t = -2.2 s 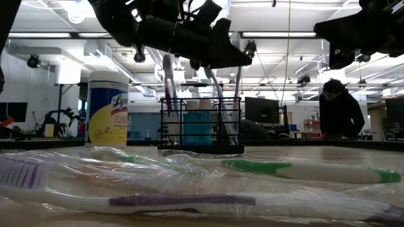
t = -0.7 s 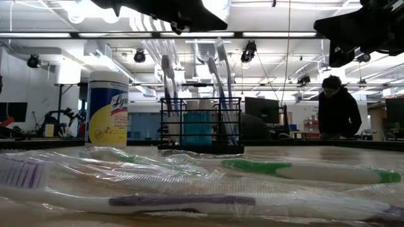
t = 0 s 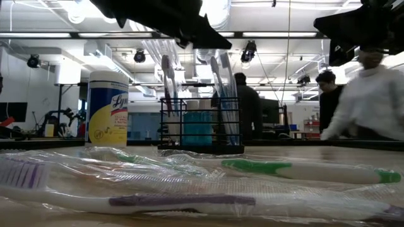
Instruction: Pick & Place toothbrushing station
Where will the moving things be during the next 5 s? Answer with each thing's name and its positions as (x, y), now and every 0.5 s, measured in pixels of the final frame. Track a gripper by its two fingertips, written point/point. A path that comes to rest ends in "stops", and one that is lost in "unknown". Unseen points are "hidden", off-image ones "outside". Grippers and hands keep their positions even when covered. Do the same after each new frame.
robot's left gripper: (225, 43)/(225, 43) (219, 13)/(220, 11) outside outside (89, 26)/(89, 26) (88, 46)/(87, 46) (87, 51)/(87, 51) (88, 52)/(88, 51) (91, 57)/(91, 56) (95, 60)/(87, 54) (95, 61)/(87, 54)
robot's right gripper: (315, 22)/(315, 22) (315, 22)/(315, 22) (315, 23)/(315, 23) (307, 37)/(307, 37) (307, 43)/(307, 43) (308, 36)/(308, 36) (307, 37)/(307, 38) (295, 19)/(295, 19) (254, 8)/(254, 8) (196, 34)/(201, 51) (230, 153)/(241, 150)

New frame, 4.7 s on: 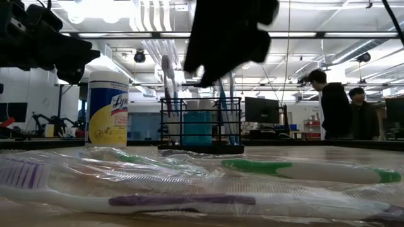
green wrapped toothbrush: (284, 168) (284, 168) (290, 167) (284, 98) (278, 29) (243, 11) (229, 26) (238, 18) (232, 35) (225, 58) (224, 76)
robot's left gripper: (95, 61)/(87, 54) (95, 60)/(87, 53) (94, 59)/(86, 52) (94, 58)/(86, 50) (97, 58)/(90, 51) (96, 61)/(89, 53) (94, 38)/(86, 32) (96, 44)/(89, 39) (96, 47)/(89, 42) stops
robot's right gripper: (187, 71)/(200, 86) (239, 164)/(249, 160) (268, 199)/(269, 190) (268, 163)/(267, 163) (236, 1)/(236, 2) outside (220, 21)/(220, 21) (233, 8)/(233, 9) (225, 33)/(225, 34) (225, 55)/(225, 55) (223, 77)/(223, 77)

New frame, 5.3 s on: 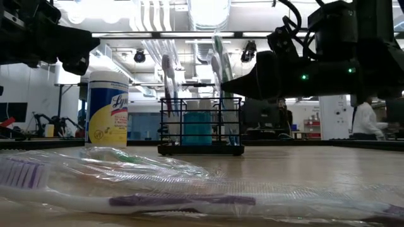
green wrapped toothbrush: (224, 87) (225, 87) (226, 87) (229, 92) (233, 98) (234, 98) (233, 98) (232, 97) (234, 97) (233, 97) (230, 97)
robot's right gripper: (223, 86)/(223, 86) (222, 88)/(222, 88) (220, 89)/(222, 91) (220, 71)/(224, 80) (232, 41)/(234, 52) (251, 11)/(250, 26) (252, 39)/(251, 50) (239, 53)/(241, 62) (227, 85)/(233, 88) (222, 70)/(224, 71) (217, 53)/(217, 54)

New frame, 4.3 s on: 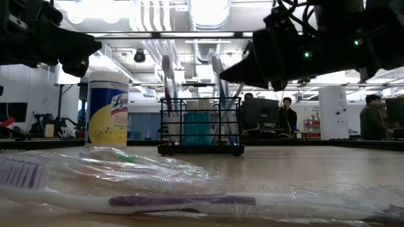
green wrapped toothbrush: (234, 97) (231, 97) (228, 97) (226, 97) stops
robot's left gripper: (98, 51)/(91, 46) (98, 52)/(91, 47) (98, 51)/(91, 46) (98, 54)/(91, 49) (98, 53)/(91, 48) (98, 50)/(91, 45) (98, 50)/(92, 46) (98, 54)/(91, 51) (98, 69)/(90, 66) (114, 60)/(95, 53) (126, 105)/(90, 101)
robot's right gripper: (221, 76)/(226, 79) (221, 69)/(222, 69) (207, 55)/(207, 55) (192, 79)/(193, 79) (198, 64)/(201, 68) (222, 37)/(224, 45) (275, 10)/(274, 17) (298, 26)/(298, 26) (303, 31)/(303, 31) stops

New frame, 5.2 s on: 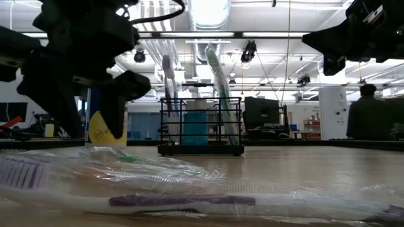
green wrapped toothbrush: (145, 162) (145, 162) (154, 136) (167, 59) (175, 1) (181, 1) (185, 1) (185, 2) (181, 2) (170, 1) (161, 0)
robot's left gripper: (120, 131)/(81, 130) (126, 167)/(89, 173) (131, 143)/(128, 144) (144, 44)/(142, 45) outside outside outside outside outside outside outside
robot's right gripper: (302, 37)/(302, 37) (301, 41)/(301, 41) (300, 41)/(300, 41) outside/(273, 7) outside outside/(186, 15) outside/(182, 6) (180, 4)/(180, 5) (178, 3)/(178, 4) outside outside

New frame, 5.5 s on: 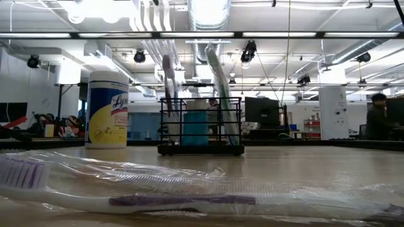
green wrapped toothbrush: (155, 0) hidden hidden hidden hidden hidden hidden (165, 50) (172, 66) (168, 86) (169, 96)
robot's left gripper: outside outside outside outside outside outside (143, 1)/outside (178, 32)/(178, 31) (179, 50)/(179, 50) (174, 69)/(174, 69) (179, 89)/(179, 90)
robot's right gripper: outside outside outside outside outside outside outside outside (297, 1)/(297, 1) (295, 9)/(295, 10) (294, 19)/(294, 19)

